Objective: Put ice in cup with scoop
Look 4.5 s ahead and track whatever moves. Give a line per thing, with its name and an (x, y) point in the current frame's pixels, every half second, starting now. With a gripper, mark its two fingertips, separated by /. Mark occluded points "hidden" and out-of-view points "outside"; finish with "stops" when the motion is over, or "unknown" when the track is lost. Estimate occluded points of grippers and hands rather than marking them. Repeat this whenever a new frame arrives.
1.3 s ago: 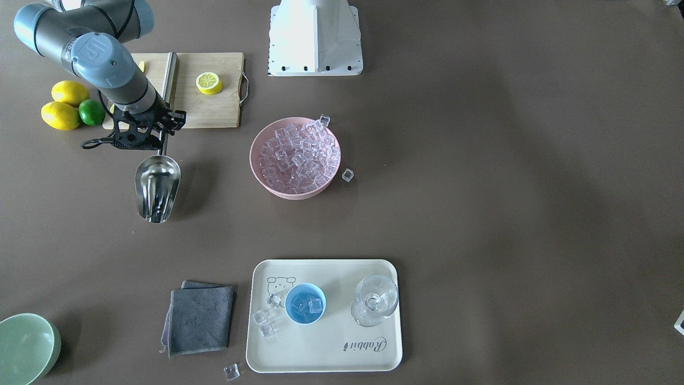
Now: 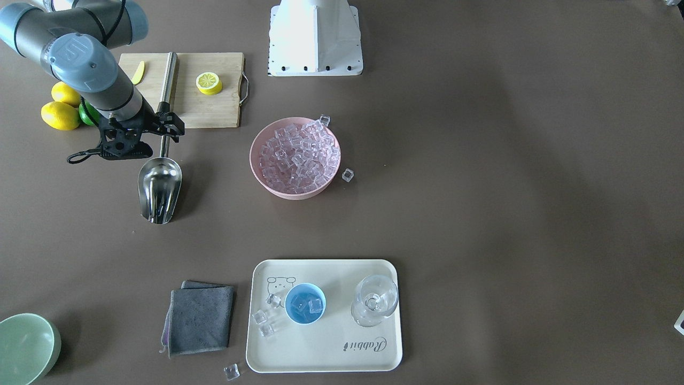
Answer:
robot's right gripper: (179, 138)/(141, 140) (117, 147)/(70, 152) outside outside outside outside stops

